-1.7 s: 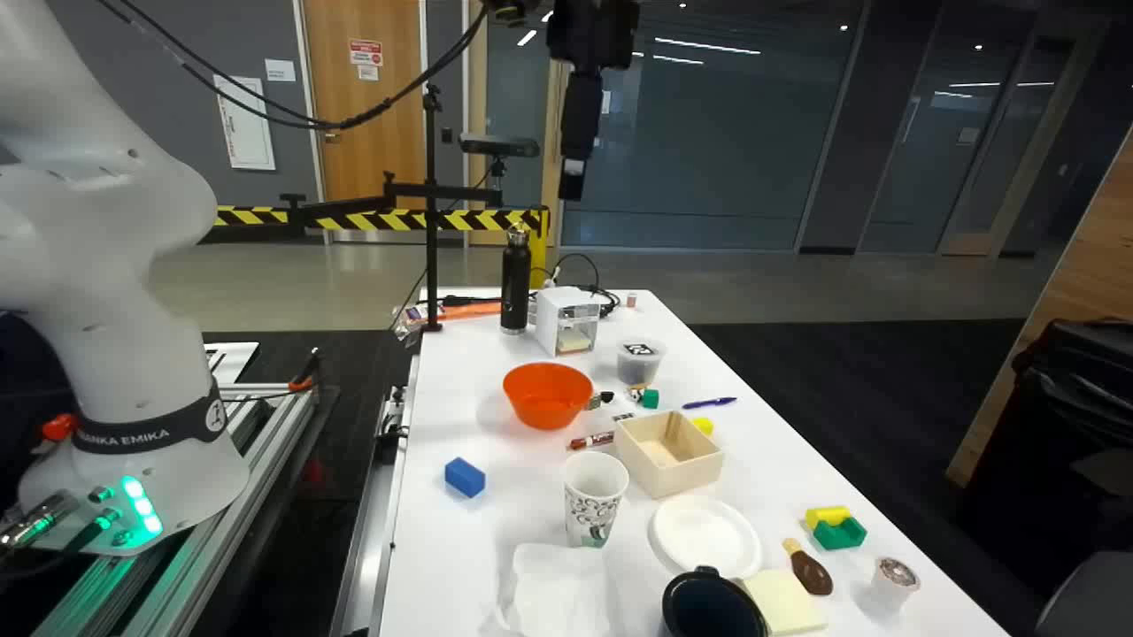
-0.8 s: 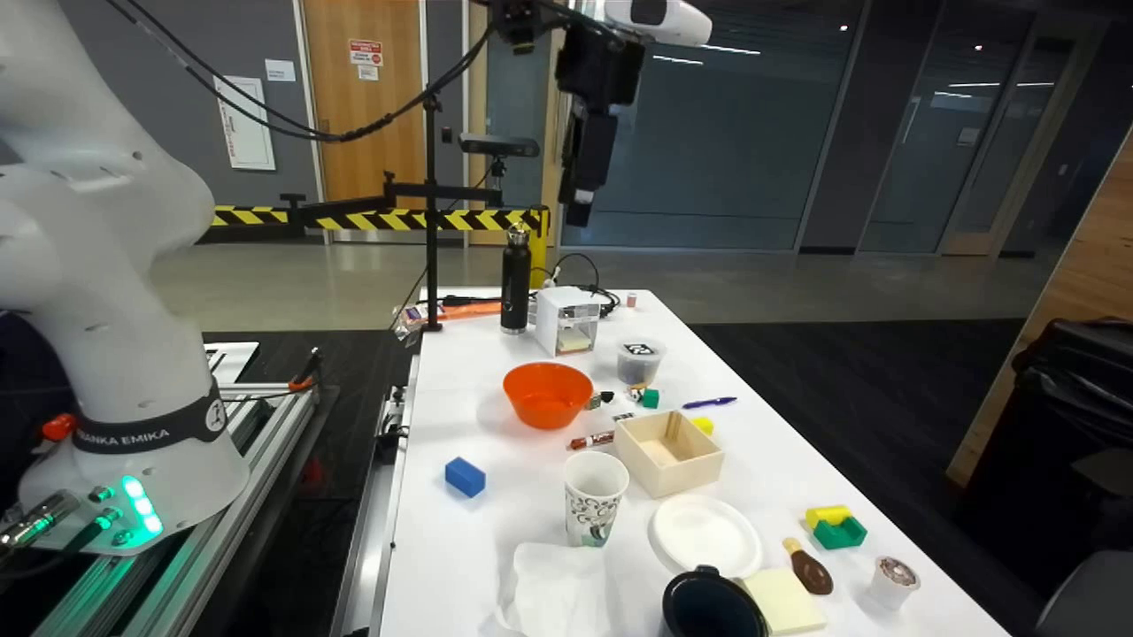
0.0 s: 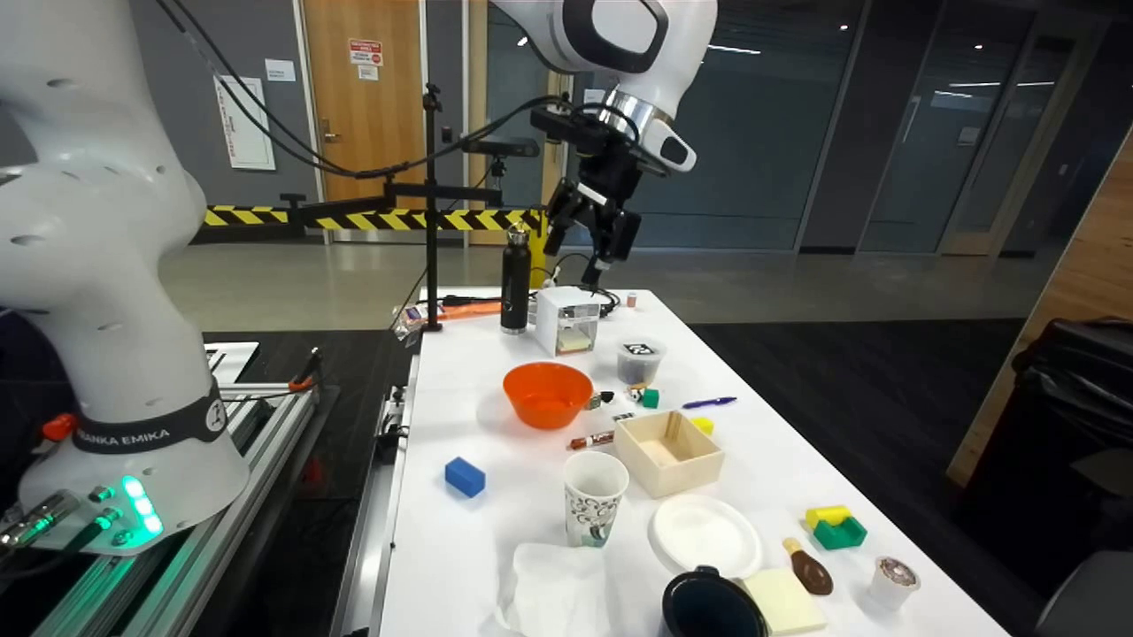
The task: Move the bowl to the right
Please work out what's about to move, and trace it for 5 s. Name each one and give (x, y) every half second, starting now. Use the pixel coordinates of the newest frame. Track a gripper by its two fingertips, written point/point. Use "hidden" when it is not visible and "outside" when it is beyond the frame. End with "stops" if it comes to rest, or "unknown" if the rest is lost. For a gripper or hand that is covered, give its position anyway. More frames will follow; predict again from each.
orange bowl: (547, 395) (547, 395) (547, 395) (547, 395) (547, 395) (547, 395) (546, 394) (545, 393) (544, 393) (532, 387) (537, 368)
gripper: (588, 284)/(552, 258) (585, 286)/(544, 259) (614, 312)/(567, 287) (612, 358)/(566, 334) (598, 370)/(555, 347) (598, 375)/(555, 352) (602, 396)/(560, 378) (602, 399)/(565, 386) (588, 398)/(573, 393) (575, 387)/(573, 386) (579, 371)/(577, 370)

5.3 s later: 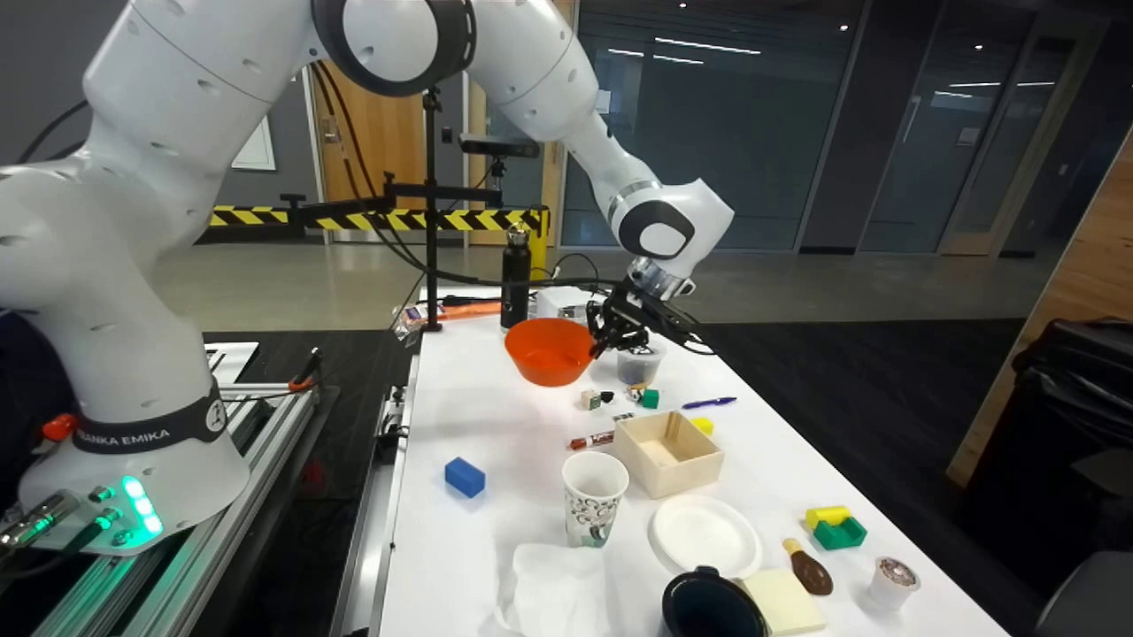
orange bowl: (551, 350) (579, 344) (607, 338) (636, 333) (667, 334) (697, 335) (707, 339) (718, 343) (723, 365) (738, 374) (748, 382)
gripper: (595, 358)/(593, 357) (625, 342)/(623, 340) (650, 336)/(648, 335) (678, 341)/(676, 340) (728, 343)/(726, 341) (734, 345)/(732, 344) (740, 349)/(738, 347) (750, 353)/(749, 351) (749, 380)/(748, 378) (756, 391)/(755, 389) (760, 399)/(760, 397)

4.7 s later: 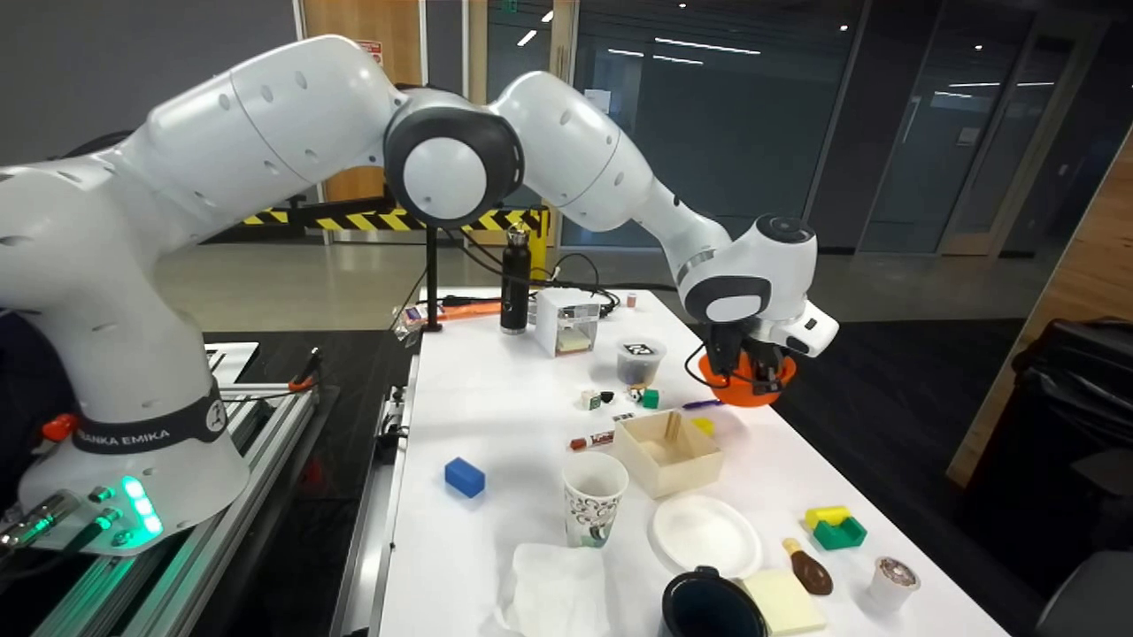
orange bowl: (747, 377) (749, 387) (748, 393) (746, 399) stops
gripper: (760, 394)/(759, 392) (759, 405)/(758, 403) (756, 415)/(755, 413) (752, 418)/(751, 416) (752, 426)/(751, 421) (759, 431)/(755, 404) (785, 395)/(765, 362) (786, 328)/(754, 309) (752, 268)/(716, 260) (710, 253)/(678, 243) (681, 287)/(655, 269)

